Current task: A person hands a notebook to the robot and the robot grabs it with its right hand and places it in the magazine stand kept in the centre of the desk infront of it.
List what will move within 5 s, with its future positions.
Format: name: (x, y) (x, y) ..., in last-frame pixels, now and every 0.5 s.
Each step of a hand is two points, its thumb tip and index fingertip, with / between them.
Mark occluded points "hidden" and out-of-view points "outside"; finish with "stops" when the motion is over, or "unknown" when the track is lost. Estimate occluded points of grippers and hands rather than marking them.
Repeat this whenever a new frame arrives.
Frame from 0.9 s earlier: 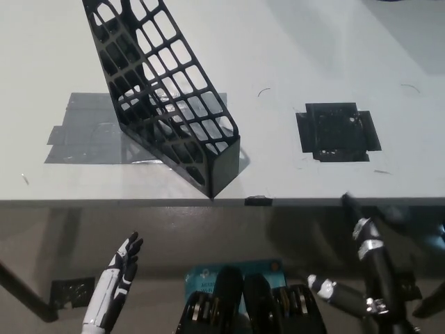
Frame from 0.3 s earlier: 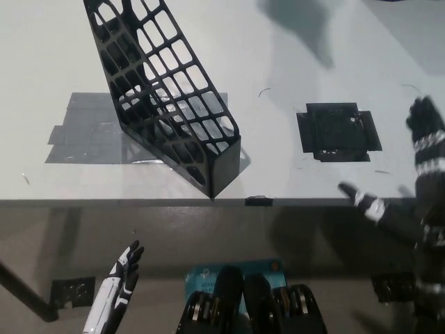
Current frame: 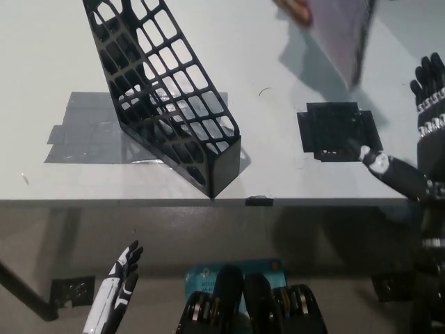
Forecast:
purple spiral notebook: (339, 10) (353, 52) (370, 59) (344, 61) (325, 81) (330, 77) (335, 46) (320, 5) (284, 4) (259, 7) (254, 8)
left robot hand: (135, 273)/(136, 241) (133, 273)/(134, 241) (133, 273)/(134, 240) (133, 271)/(134, 239) (133, 271)/(134, 238) (134, 271)/(135, 238) (134, 270)/(135, 237) (135, 266)/(136, 233) (136, 263)/(136, 230) stops
right robot hand: (348, 141)/(435, 53) (339, 118)/(417, 46) (331, 88)/(401, 42) (315, 86)/(381, 40) (302, 98)/(358, 61) (317, 89)/(360, 61) (342, 48)/(373, 35) (343, 0)/(369, 0) (296, 0)/(325, 0) (256, 0)/(294, 0) (250, 0)/(289, 0)
human hand: (321, 6)/(309, 23) (331, 53)/(318, 73) (334, 56)/(323, 78) (316, 61)/(304, 81) (298, 81)/(292, 102) outside outside outside outside outside outside

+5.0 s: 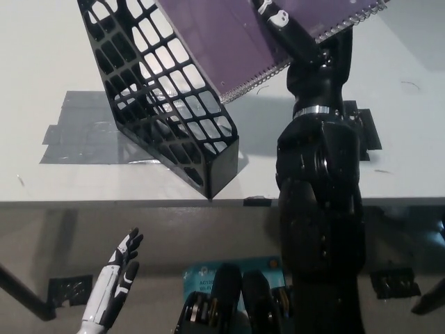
purple spiral notebook: (254, 8) (263, 1) (244, 4) (224, 12) (211, 22) (217, 43) (214, 57) (159, 82) (146, 88) stops
left robot hand: (136, 262)/(137, 228) (137, 260)/(138, 226) (138, 259)/(139, 224) (139, 257)/(140, 223) (140, 254)/(140, 219) (139, 252)/(139, 217) (139, 250)/(140, 215) (140, 250)/(141, 216) (140, 251)/(142, 216) (141, 255)/(142, 220) (141, 258)/(143, 224)
right robot hand: (250, 0)/(289, 0) (261, 0)/(298, 0) (240, 0)/(277, 0) (217, 2)/(254, 0) (203, 10)/(239, 2) (205, 37)/(240, 21) (203, 57)/(242, 29) (175, 82)/(227, 18) (168, 84)/(221, 3) (246, 62)/(328, 0) (293, 168)/(361, 78)

